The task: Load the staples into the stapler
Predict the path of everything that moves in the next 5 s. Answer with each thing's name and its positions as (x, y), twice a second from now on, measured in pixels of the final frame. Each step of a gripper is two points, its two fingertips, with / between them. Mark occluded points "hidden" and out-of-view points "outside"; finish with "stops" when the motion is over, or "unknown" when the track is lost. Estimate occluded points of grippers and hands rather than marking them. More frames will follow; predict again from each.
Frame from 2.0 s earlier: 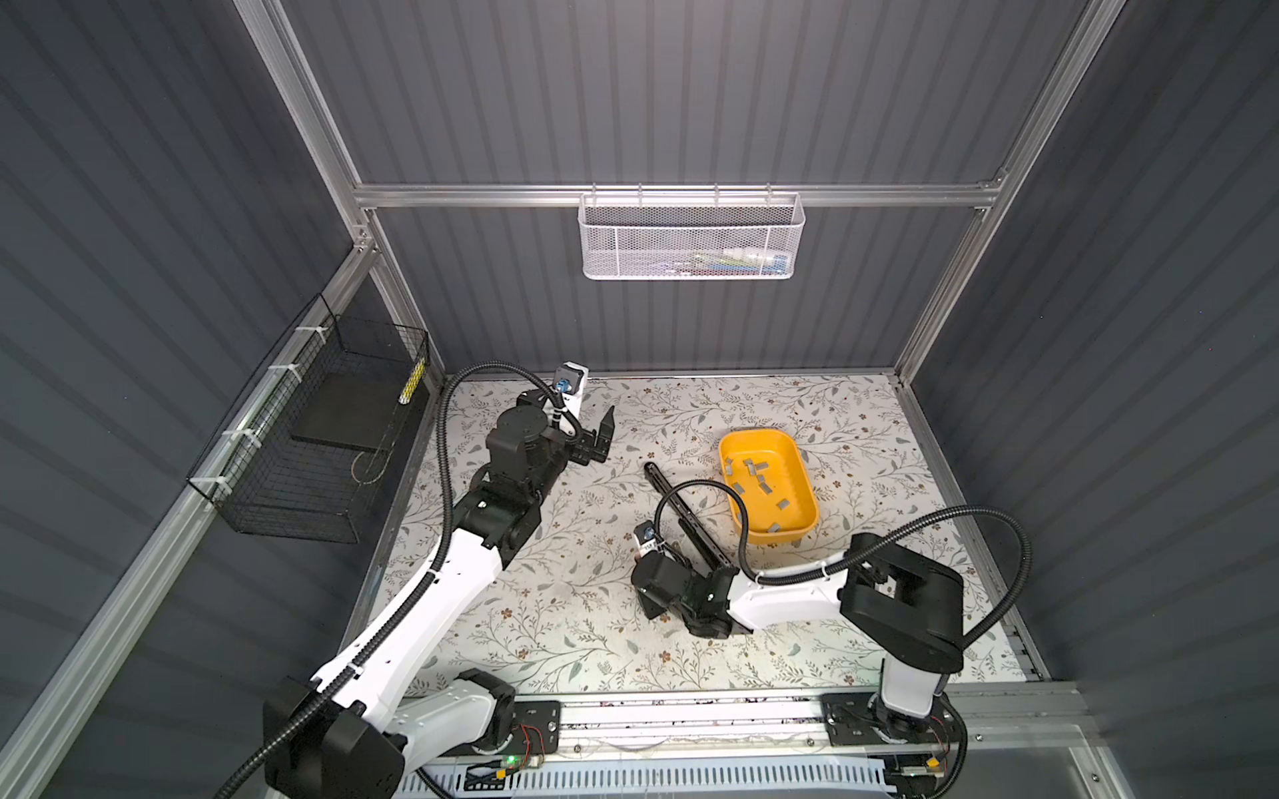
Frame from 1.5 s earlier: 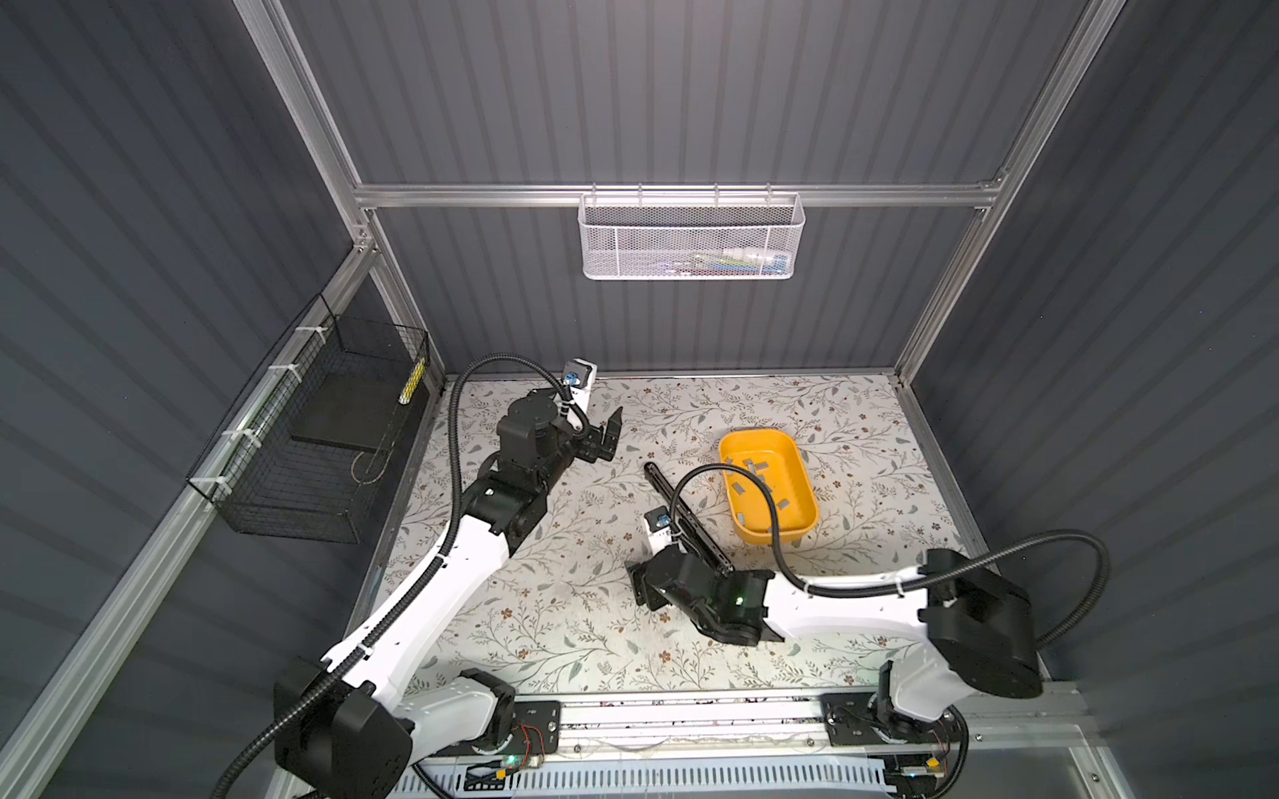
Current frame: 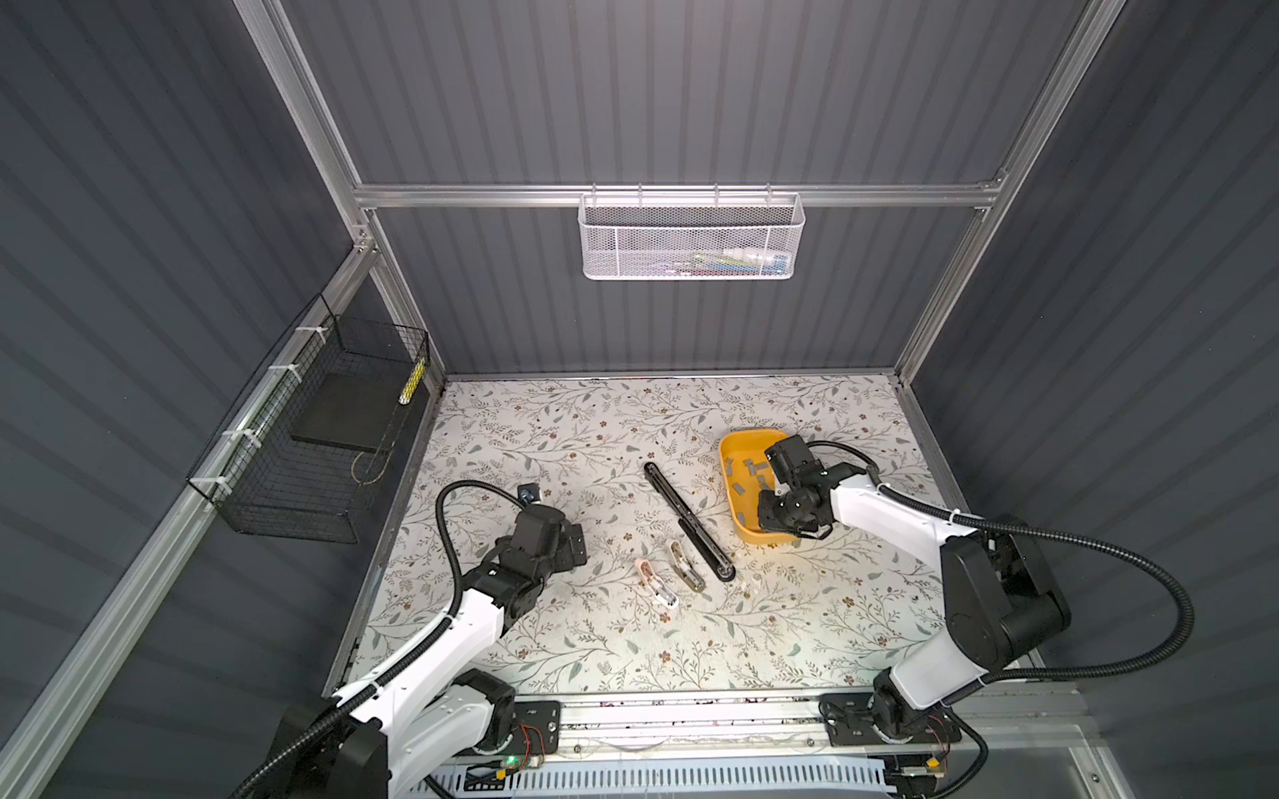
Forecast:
yellow plastic tray: (765, 483) (784, 532) (790, 543) stops
silver staple strip: (749, 465) (766, 505) hidden hidden hidden hidden hidden hidden hidden hidden hidden
robot's right gripper: (767, 522)/(772, 522) (782, 572)/(788, 573) (781, 538)/(792, 540) (778, 515)/(789, 515) (773, 516)/(785, 516) (772, 522)/(782, 522) (770, 523)/(780, 523) (769, 520)/(777, 521) (770, 520)/(775, 520) (777, 515)/(781, 515) (739, 511)/(744, 510)

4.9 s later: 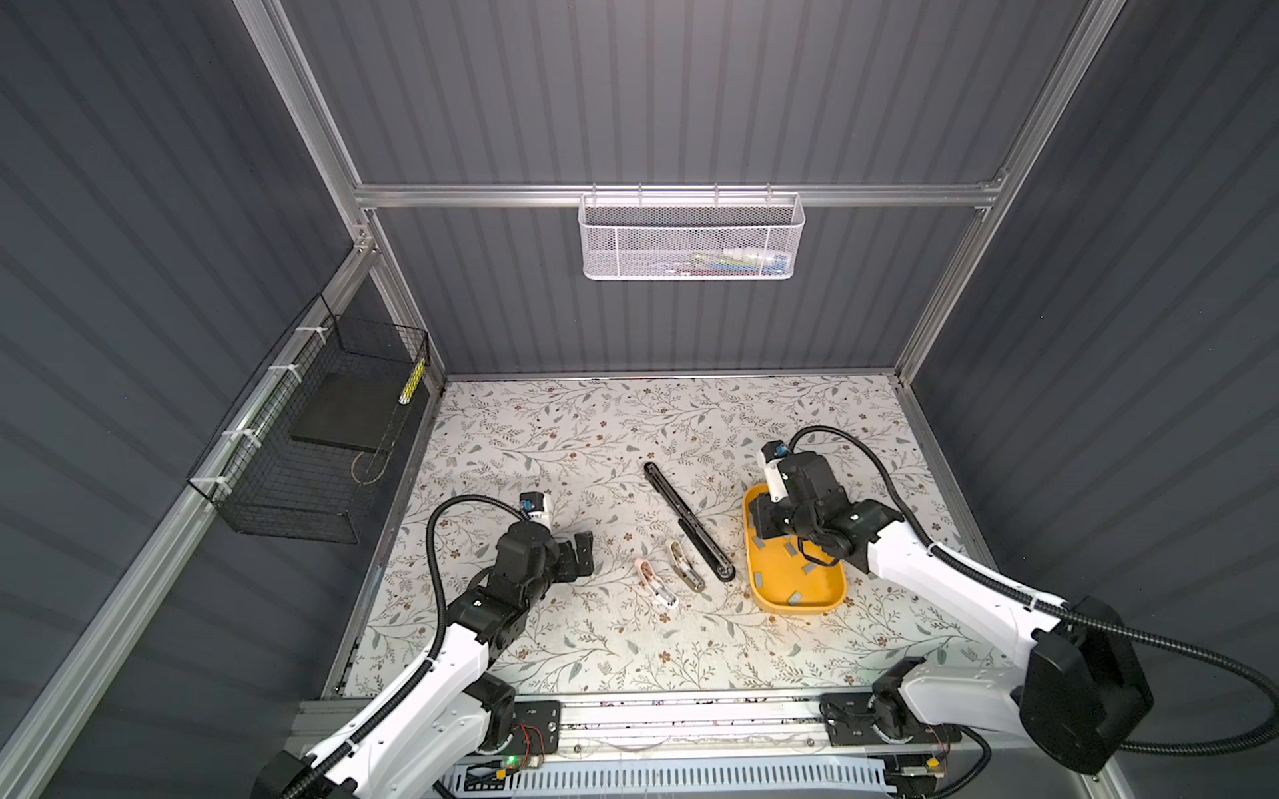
robot's left gripper: (540, 538)/(590, 535) (540, 538)/(590, 534) (567, 538)/(612, 545) stops
robot's right gripper: (751, 507)/(755, 506) (718, 538)/(722, 536) stops

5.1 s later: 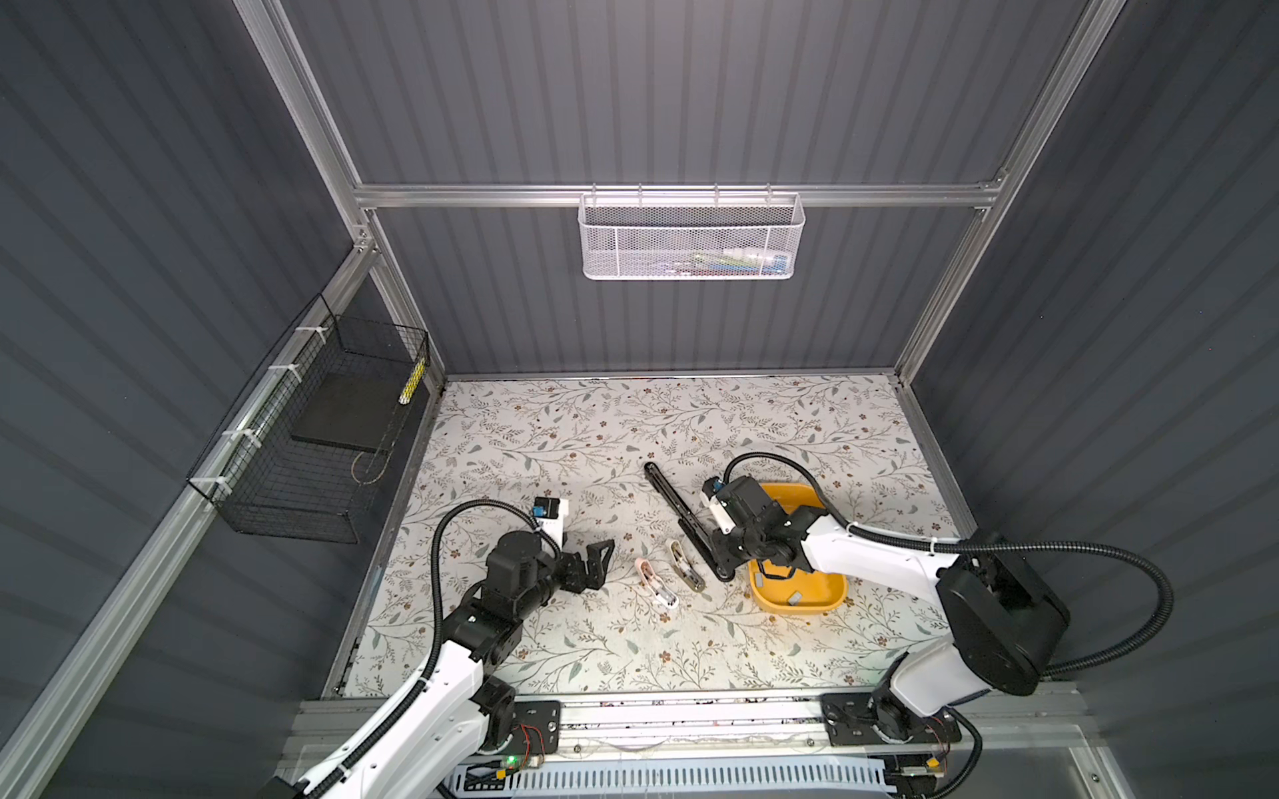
robot's right gripper: (712, 547)/(716, 545) (713, 549)/(717, 547) (716, 557)/(726, 552) (718, 564)/(733, 555) (720, 566)/(736, 557) (728, 578)/(744, 569) (748, 520)/(765, 517) (792, 513)/(804, 519) stops

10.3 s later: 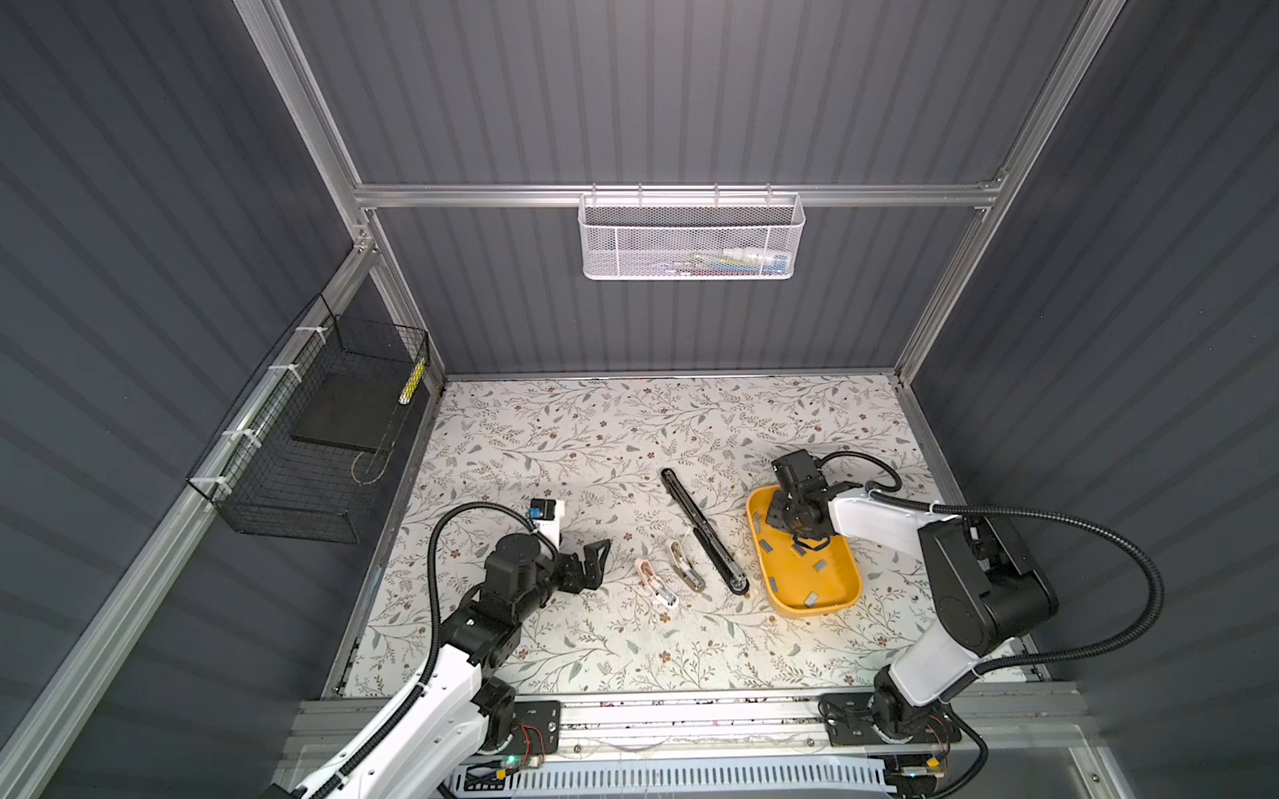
robot's right gripper: (779, 517)/(791, 521) (781, 522)/(790, 525) (782, 520)/(790, 523) (777, 504)/(784, 505) (726, 522)/(731, 520) (691, 552)/(696, 549) (682, 562)/(687, 558) (684, 568)/(688, 564) stops

